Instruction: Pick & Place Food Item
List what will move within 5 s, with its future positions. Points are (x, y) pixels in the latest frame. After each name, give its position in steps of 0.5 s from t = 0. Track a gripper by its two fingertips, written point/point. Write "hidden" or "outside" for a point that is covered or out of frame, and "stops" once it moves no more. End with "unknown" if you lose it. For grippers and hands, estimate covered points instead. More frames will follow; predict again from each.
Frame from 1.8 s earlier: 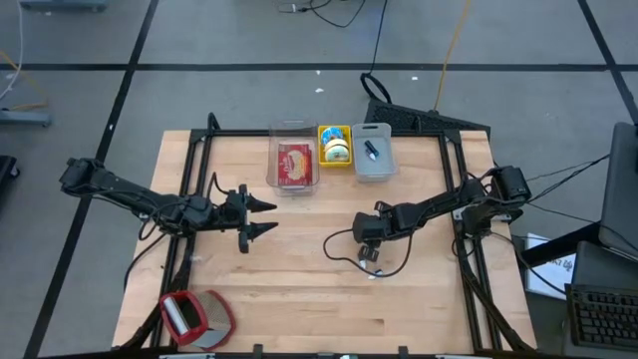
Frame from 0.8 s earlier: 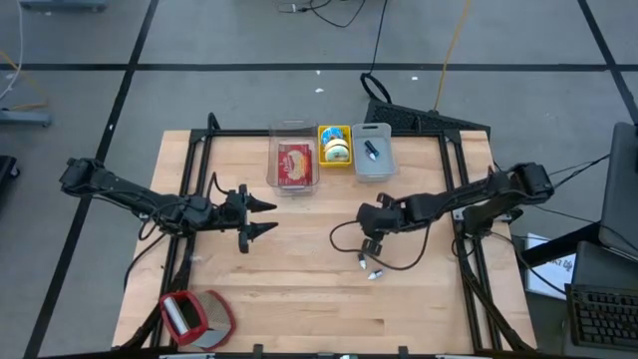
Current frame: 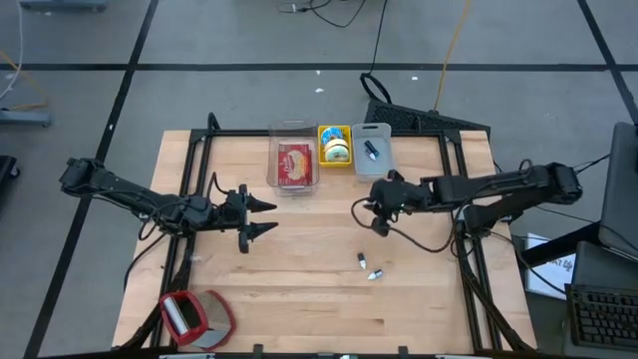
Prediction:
robot's right gripper: (364, 207)/(366, 203) (363, 187)/(365, 183) (365, 163)/(367, 160) (370, 146)/(373, 143) (381, 141)/(384, 138) (378, 139)/(381, 137) stops

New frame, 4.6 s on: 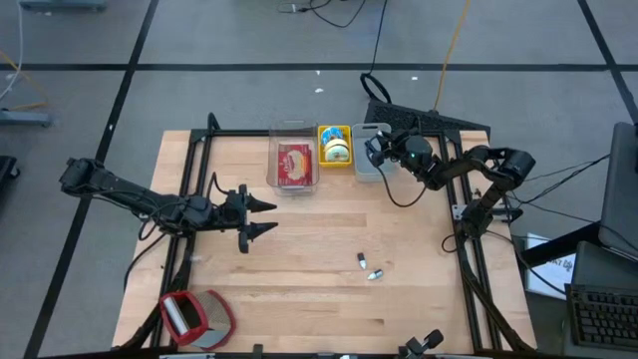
small dark bottle with white cap: (375, 274) (375, 274) (375, 274) (375, 274) (375, 274) (375, 274) (375, 274) (375, 274) (375, 274) (374, 274) (370, 260)
robot's right gripper: (376, 135)/(379, 133) (374, 136)/(380, 133) (374, 137)/(381, 133) (357, 151)/(362, 144) (351, 222)/(347, 212) (370, 290)/(364, 275) (375, 289)/(372, 274) (371, 287)/(368, 274) (375, 282)/(372, 273) (374, 280)/(373, 275) (369, 272)/(368, 267)

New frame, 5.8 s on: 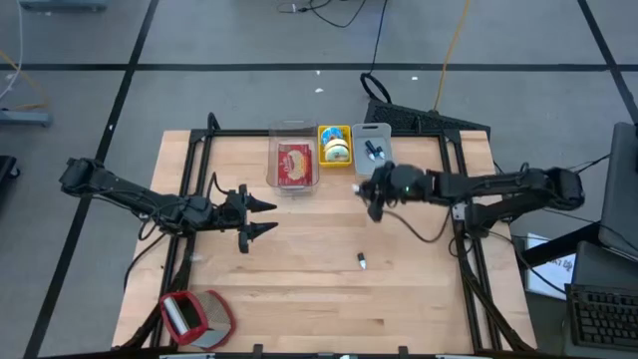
small dark bottle with white cap: (359, 189) hidden hidden hidden hidden hidden hidden hidden (372, 162) stops
robot's right gripper: (356, 195)/(357, 191) (366, 156)/(369, 153) (368, 160)/(371, 157) (371, 158)/(374, 155) (371, 157)/(374, 155) (371, 158)/(375, 155) (370, 158)/(375, 154) (361, 164)/(366, 158) (340, 199)/(342, 190) (347, 261)/(345, 247) (361, 271)/(358, 251)

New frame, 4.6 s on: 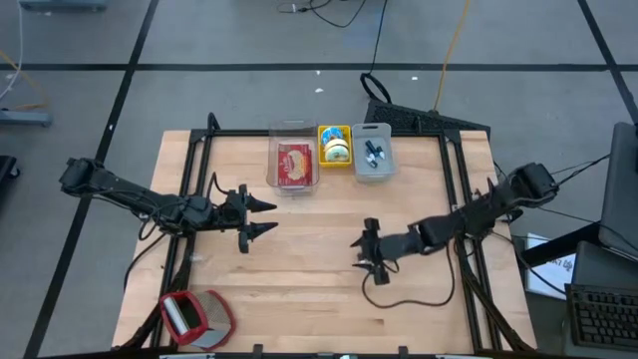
robot's right gripper: (351, 265)/(349, 249) (363, 271)/(360, 251) (360, 274)/(356, 255) (364, 272)/(360, 254) (364, 271)/(361, 253) (366, 275)/(362, 257) (369, 281)/(363, 263) (365, 281)/(359, 263) (359, 278)/(354, 261) (359, 275)/(356, 264) (359, 273)/(357, 265)

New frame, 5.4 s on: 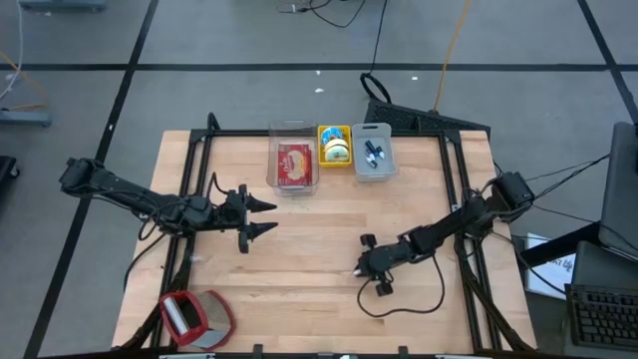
small dark bottle with white cap: (360, 270) (357, 253) hidden hidden hidden hidden hidden (369, 160) stops
robot's right gripper: (358, 271)/(357, 267) (352, 259)/(351, 254) (347, 213)/(347, 209) (356, 168)/(358, 164) (369, 150)/(372, 147) (368, 159)/(371, 156) (368, 159)/(371, 156) (370, 150)/(374, 146) (401, 155)/(405, 152) (388, 202)/(389, 197) (398, 210)/(398, 203)

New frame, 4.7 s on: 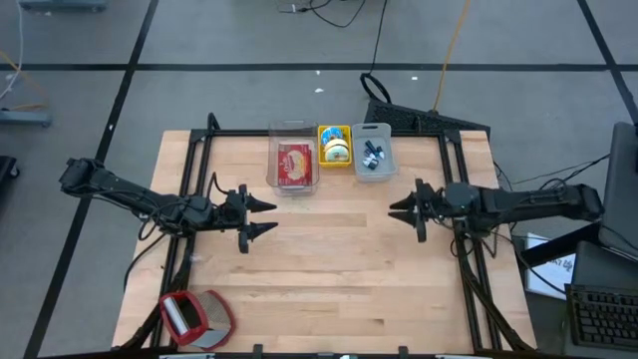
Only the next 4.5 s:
robot's left gripper: (277, 207)/(278, 223) (277, 207)/(278, 223) (276, 202)/(277, 217) (277, 208)/(278, 224) (266, 220)/(262, 238) (256, 224)/(251, 241) stops
robot's right gripper: (388, 212)/(389, 206) (402, 213)/(402, 206) (406, 215)/(406, 208) (403, 217)/(402, 211) (403, 221)/(402, 214) stops

